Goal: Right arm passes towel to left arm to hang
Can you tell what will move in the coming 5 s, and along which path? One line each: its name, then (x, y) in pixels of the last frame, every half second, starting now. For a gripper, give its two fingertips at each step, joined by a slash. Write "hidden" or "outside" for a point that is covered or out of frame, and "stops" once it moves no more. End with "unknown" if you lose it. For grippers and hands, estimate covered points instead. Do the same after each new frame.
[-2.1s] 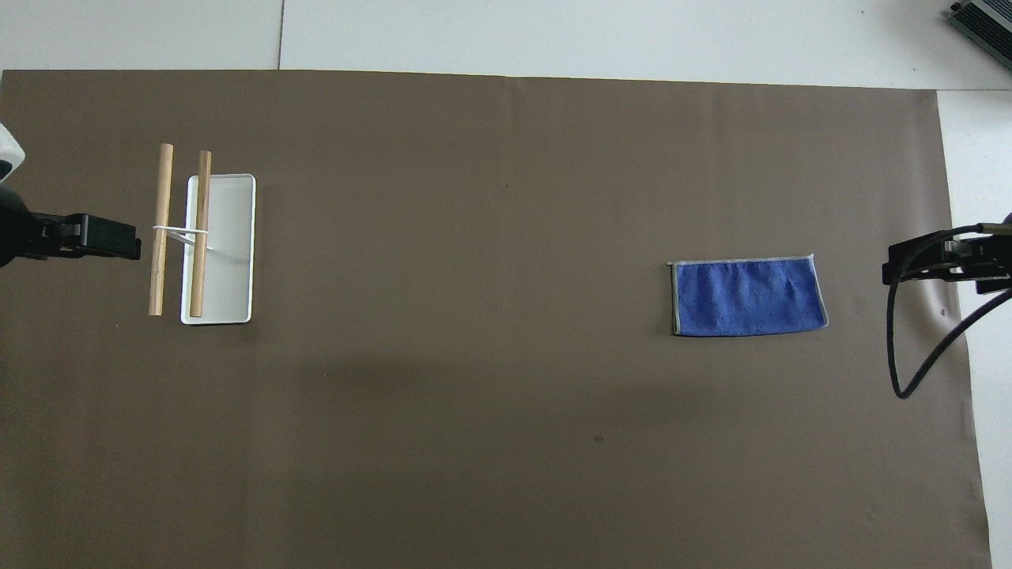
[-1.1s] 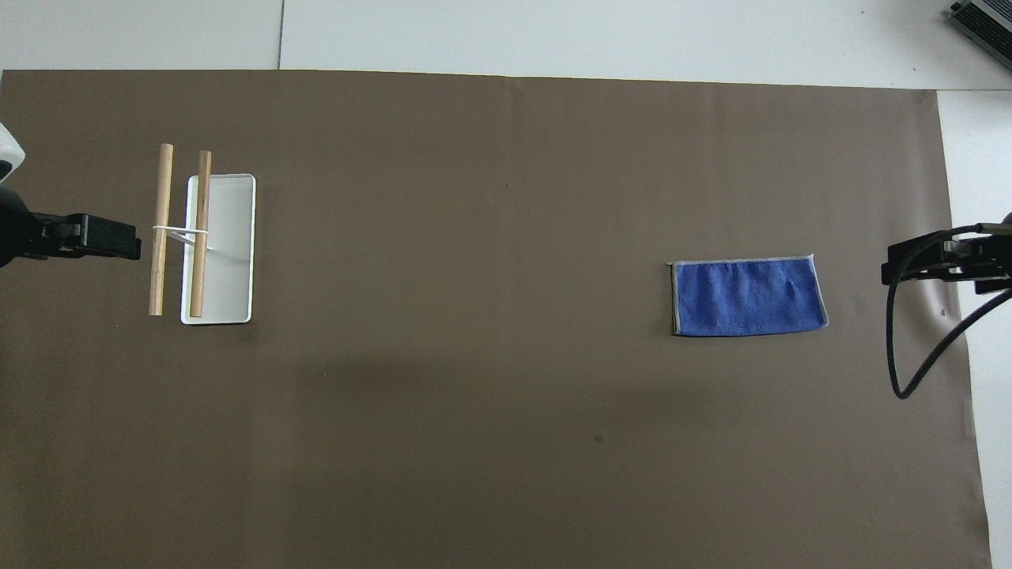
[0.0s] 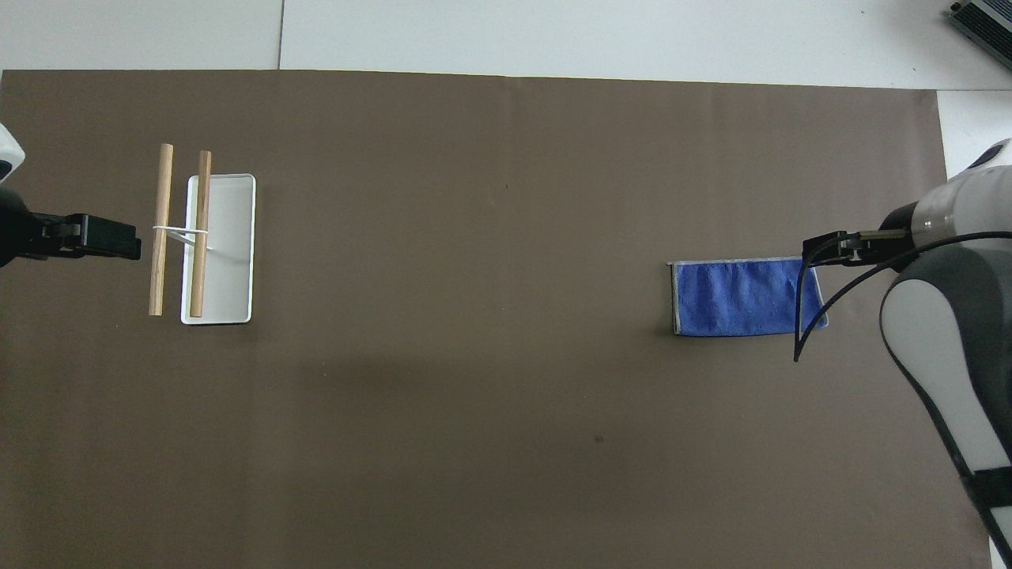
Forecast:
blue towel: (748, 297) (748, 297) (748, 297) (747, 297) (743, 294) (731, 283) (704, 251) (652, 210) (557, 189) (454, 185) (402, 203)
robot's left gripper: (130, 248)/(43, 249) (130, 248)/(43, 249) (130, 248)/(43, 249) (130, 248)/(43, 249) (130, 248)/(43, 249) (131, 249)/(44, 250) (135, 251)/(49, 255) (142, 243)/(61, 269) (143, 233)/(74, 281) (197, 202)/(164, 273) (268, 192)/(261, 266)
robot's right gripper: (878, 260)/(808, 259) (807, 272)/(750, 275) (792, 284)/(740, 287) (785, 289)/(734, 293) (772, 289)/(741, 293) (753, 282)/(751, 282) (729, 245)/(726, 245) (668, 209)/(666, 208) (586, 173)/(585, 170) (473, 174)/(473, 171) (427, 187)/(427, 184)

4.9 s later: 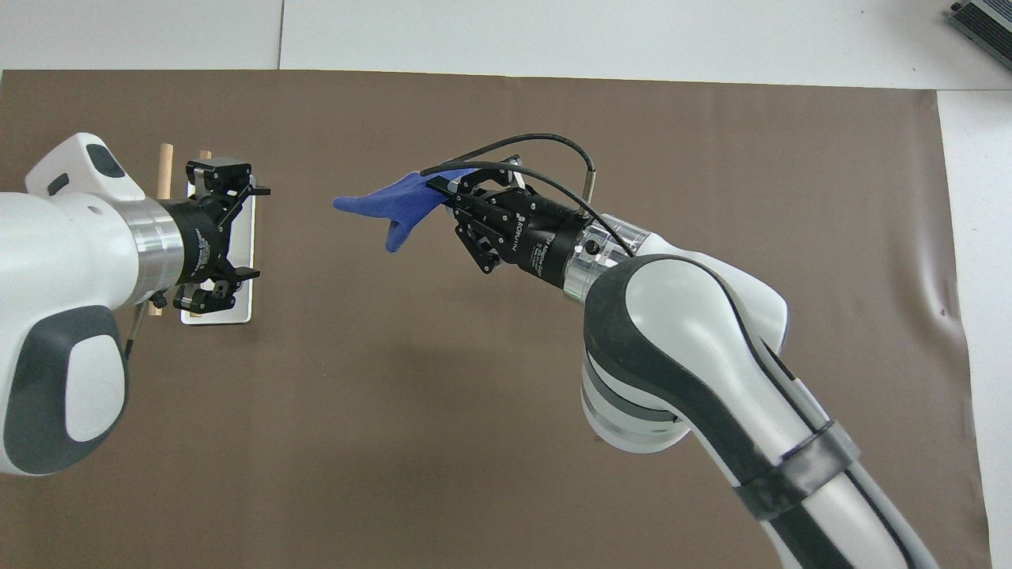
blue towel: (403, 202) (389, 204) (389, 201) (391, 199) (391, 199) (382, 212) (367, 237) (369, 240) (297, 220) (252, 221) (199, 215)
robot's left gripper: (258, 190)/(248, 265) (293, 176)/(304, 252) (325, 158)/(338, 231) (332, 155)/(342, 212) (342, 174)/(344, 191) (343, 183)/(343, 184) (343, 183)/(342, 185) (333, 179)/(332, 181) (288, 175)/(287, 176) (231, 170)/(230, 172) (140, 167)/(139, 169)
robot's right gripper: (429, 187)/(429, 184) (415, 192)/(415, 189) (414, 189)/(415, 186) (413, 187)/(414, 184) (413, 187)/(414, 184) (415, 187)/(415, 184) (445, 200)/(444, 149) (546, 177)/(508, 139) (674, 157)/(616, 149) (770, 161)/(705, 160) (895, 200)/(818, 196)

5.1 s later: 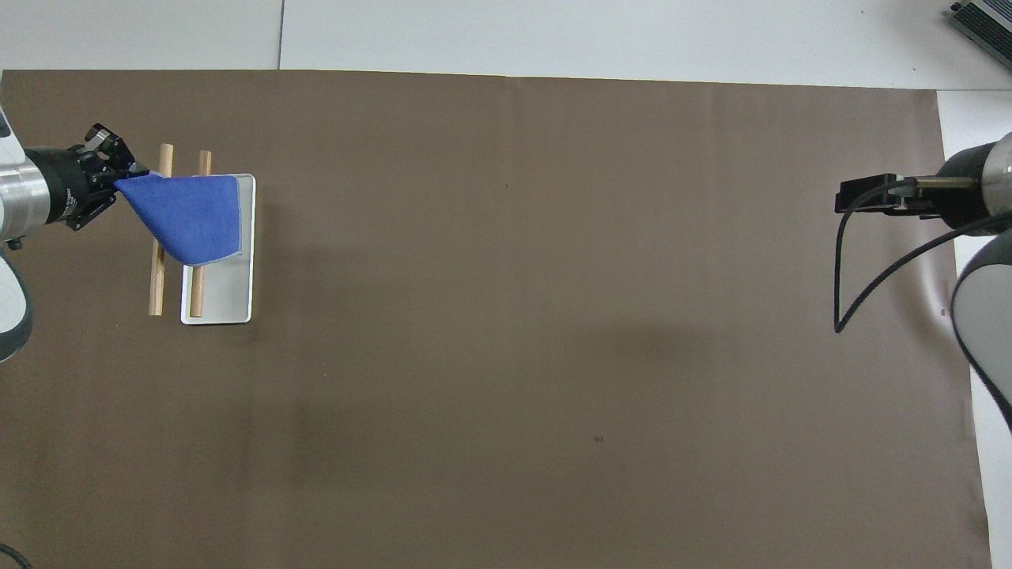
blue towel: (190, 213) (171, 211) (160, 211) (167, 214) (177, 217) (180, 218) (184, 218) (188, 219) stops
robot's left gripper: (136, 167)/(135, 169) (98, 170)/(97, 171) (63, 178)/(62, 180) (77, 189)/(76, 191) (93, 182)/(92, 184) (103, 179)/(102, 180) (117, 185)/(116, 187) (129, 187)/(129, 188) (126, 175)/(125, 179) (116, 143)/(102, 187) (93, 129)/(71, 177)
robot's right gripper: (924, 210)/(844, 204) outside/(932, 256) (1002, 288)/(915, 272) outside/(934, 274) (1006, 288)/(918, 274) (1001, 282)/(912, 269) (996, 280)/(908, 268) stops

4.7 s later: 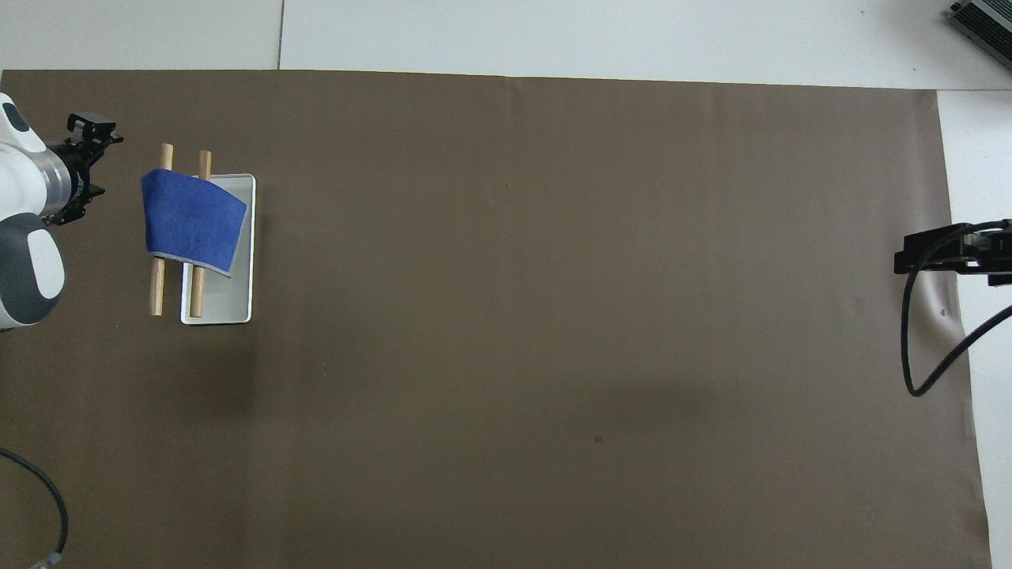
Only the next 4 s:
robot's left gripper: (110, 136)/(93, 184) (93, 136)/(60, 181) (109, 192)/(56, 214) (109, 218)/(46, 232) (77, 230)/(1, 245) (75, 228)/outside (78, 228)/outside stops

